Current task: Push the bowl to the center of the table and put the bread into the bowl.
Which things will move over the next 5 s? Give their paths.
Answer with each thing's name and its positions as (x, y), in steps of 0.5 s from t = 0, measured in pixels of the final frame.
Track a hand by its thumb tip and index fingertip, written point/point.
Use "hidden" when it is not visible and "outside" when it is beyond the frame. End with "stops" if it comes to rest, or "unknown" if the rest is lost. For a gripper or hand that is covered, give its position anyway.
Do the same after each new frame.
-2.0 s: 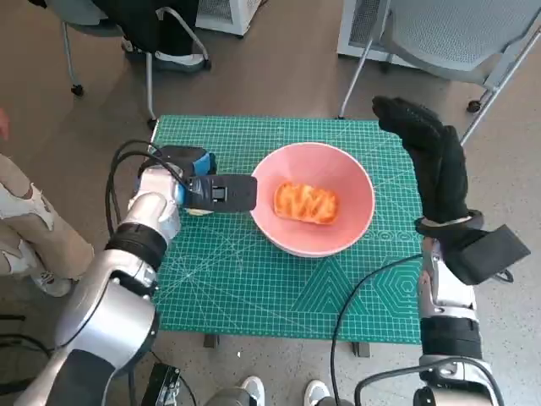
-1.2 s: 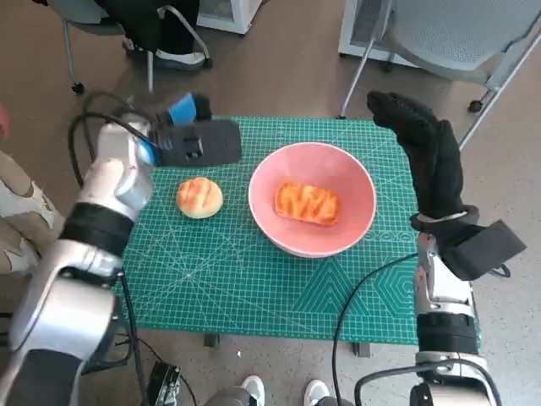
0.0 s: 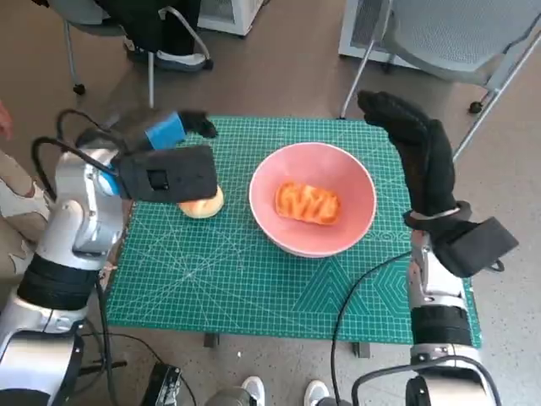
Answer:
left robot hand: (184, 178)/(214, 134) (189, 197)/(211, 145) (196, 210)/(212, 152) (201, 219)/(214, 158) (202, 223)/(212, 165) (201, 227)/(211, 170) (201, 228)/(212, 174) (201, 224)/(213, 175) (200, 219)/(213, 175) (199, 216)/(213, 175) (194, 212)/(209, 174)
right robot hand: (369, 120)/(361, 96) (369, 121)/(362, 98) (371, 120)/(363, 97) (374, 120)/(366, 97) (377, 122)/(369, 99) (381, 124)/(373, 101) (384, 125)/(377, 102) (388, 125)/(381, 102) stops

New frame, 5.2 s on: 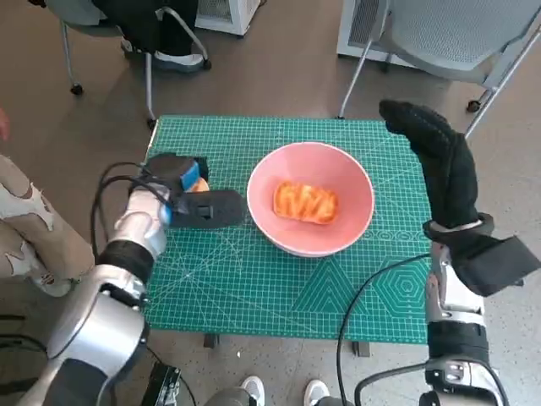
round bread bun: (189, 189) (198, 145) (217, 127) (249, 149) (281, 171) (300, 179) (303, 182) (303, 205) (302, 233) (307, 232) (312, 230)
left robot hand: (191, 211)/(206, 173) (195, 170)/(219, 123) (210, 154)/(241, 103) (242, 176)/(276, 127) (273, 198)/(312, 151) (292, 206)/(331, 162) (296, 208)/(334, 165) (294, 211)/(332, 148) (292, 214)/(330, 127) (267, 183)/(293, 96) (242, 152)/(256, 66)
right robot hand: (390, 128)/(382, 106) (383, 125)/(376, 103) (378, 123)/(371, 101) (376, 124)/(367, 102) (373, 125)/(364, 103) (377, 129)/(369, 106) (382, 128)/(375, 105) (383, 128)/(377, 105) (384, 129)/(377, 105) (380, 120)/(372, 96) (375, 111)/(366, 87)

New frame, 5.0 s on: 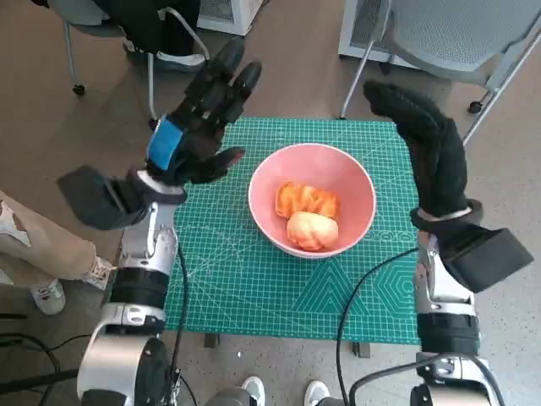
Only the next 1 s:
left robot hand: (242, 152)/(256, 66) (228, 159)/(247, 71) (230, 162)/(244, 70)
right robot hand: (375, 111)/(366, 87) (358, 101)/(347, 77) (353, 103)/(340, 79)

